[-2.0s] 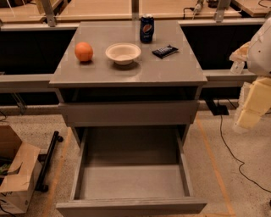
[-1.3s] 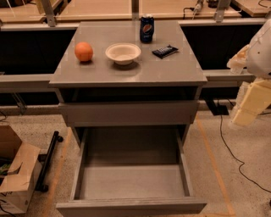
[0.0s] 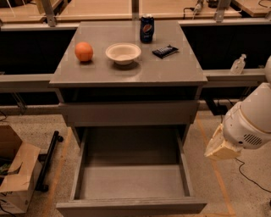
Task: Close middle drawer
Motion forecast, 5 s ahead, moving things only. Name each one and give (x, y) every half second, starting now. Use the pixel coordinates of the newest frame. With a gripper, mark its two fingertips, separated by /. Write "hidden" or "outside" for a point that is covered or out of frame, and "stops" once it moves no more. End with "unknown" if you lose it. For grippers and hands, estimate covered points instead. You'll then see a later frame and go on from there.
robot gripper: (206, 156)/(207, 149) (201, 167)/(202, 161) (194, 183)/(194, 177) (186, 201)/(185, 196) (179, 207)/(179, 202) (176, 206)/(175, 202) (174, 208)/(173, 204) (174, 211)/(173, 209) (178, 215)/(176, 215) (178, 215)/(175, 214) (175, 212)/(173, 209)

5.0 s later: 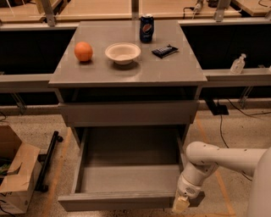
gray drawer: (132, 169) (131, 162) (131, 159) (131, 159) (131, 159) (131, 159) (131, 159) (131, 152) (131, 150) (131, 145) (131, 141)
robot gripper: (175, 212)/(173, 209) (167, 182)/(164, 180) (164, 168)/(162, 166) (165, 167)/(163, 165) (169, 178)/(168, 175) (171, 185)/(170, 183) (174, 192)/(171, 190) (174, 184)/(172, 182) (174, 169)/(172, 166) (172, 167)/(170, 164) (170, 164)/(168, 162)

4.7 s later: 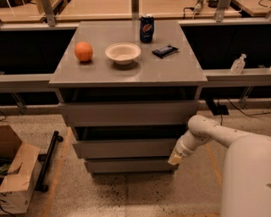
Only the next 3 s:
robot gripper: (171, 164)/(169, 161) (170, 164)/(168, 162) (169, 161)/(167, 158) (169, 155)/(167, 152) (169, 150)/(167, 147) (171, 158)/(169, 156) (173, 167)/(171, 164)

